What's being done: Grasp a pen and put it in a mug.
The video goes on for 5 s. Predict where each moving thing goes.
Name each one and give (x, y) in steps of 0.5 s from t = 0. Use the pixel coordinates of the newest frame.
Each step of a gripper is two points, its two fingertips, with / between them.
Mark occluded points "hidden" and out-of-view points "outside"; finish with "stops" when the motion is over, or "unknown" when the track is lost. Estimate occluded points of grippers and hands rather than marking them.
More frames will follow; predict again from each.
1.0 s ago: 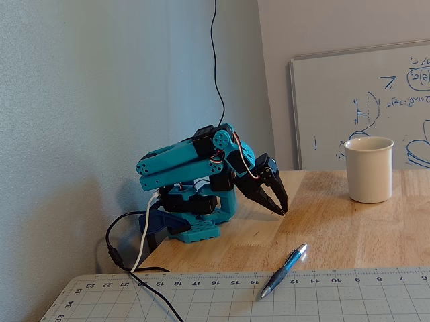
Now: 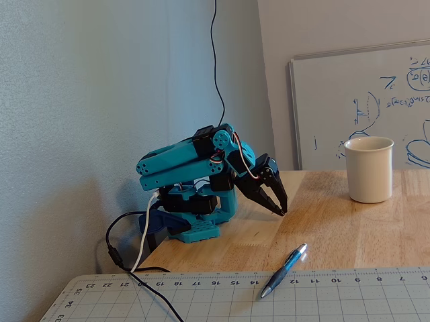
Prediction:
blue and black pen: (284, 271) (284, 271) (284, 271) (284, 271) (284, 271) (286, 272) (291, 272) (296, 274) (331, 246) (376, 147) (363, 108)
black robot gripper: (283, 215)/(286, 212) (298, 195)/(301, 193) (299, 202)/(309, 200) (290, 227)/(310, 224) (276, 252)/(295, 254) (288, 266)/(306, 269) (295, 267)/(315, 271) (302, 267)/(316, 270) (329, 240)/(339, 237) (371, 147)/(380, 136) (362, 104)/(366, 100)

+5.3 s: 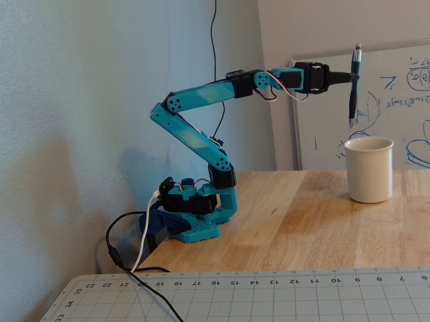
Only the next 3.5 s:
blue and black pen: (355, 85) (361, 85) (357, 138) (367, 149) (375, 158) stops
black robot gripper: (356, 78)/(358, 78) (361, 78)/(363, 78) (359, 130)/(362, 130) (349, 134)/(354, 131) (333, 146)/(340, 141) (301, 188)/(307, 183) (289, 212)/(294, 208) (284, 217)/(290, 213)

